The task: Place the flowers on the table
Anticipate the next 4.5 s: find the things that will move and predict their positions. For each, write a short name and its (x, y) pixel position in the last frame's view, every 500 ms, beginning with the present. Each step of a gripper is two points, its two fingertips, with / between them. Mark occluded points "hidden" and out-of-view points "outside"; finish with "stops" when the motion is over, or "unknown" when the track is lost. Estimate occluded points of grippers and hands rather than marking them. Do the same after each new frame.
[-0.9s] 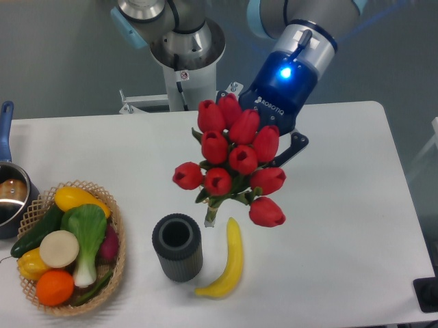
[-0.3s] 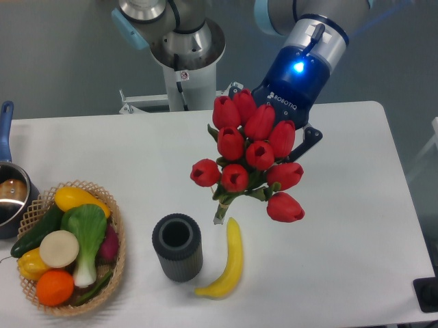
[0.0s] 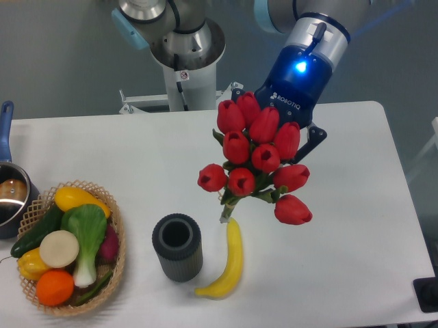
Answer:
red tulip bouquet: (256, 160) (284, 174) (310, 187) (306, 195) (296, 196) (291, 206) (291, 216) (287, 224) stops
gripper: (258, 182)/(229, 167) (288, 190)/(258, 180) (319, 192)/(289, 188) (320, 189)/(294, 188) (311, 183)/(288, 182) (302, 194)/(281, 192) (300, 201)/(280, 200) (310, 203)/(284, 202) (345, 194)/(301, 195) (345, 167)/(297, 157)

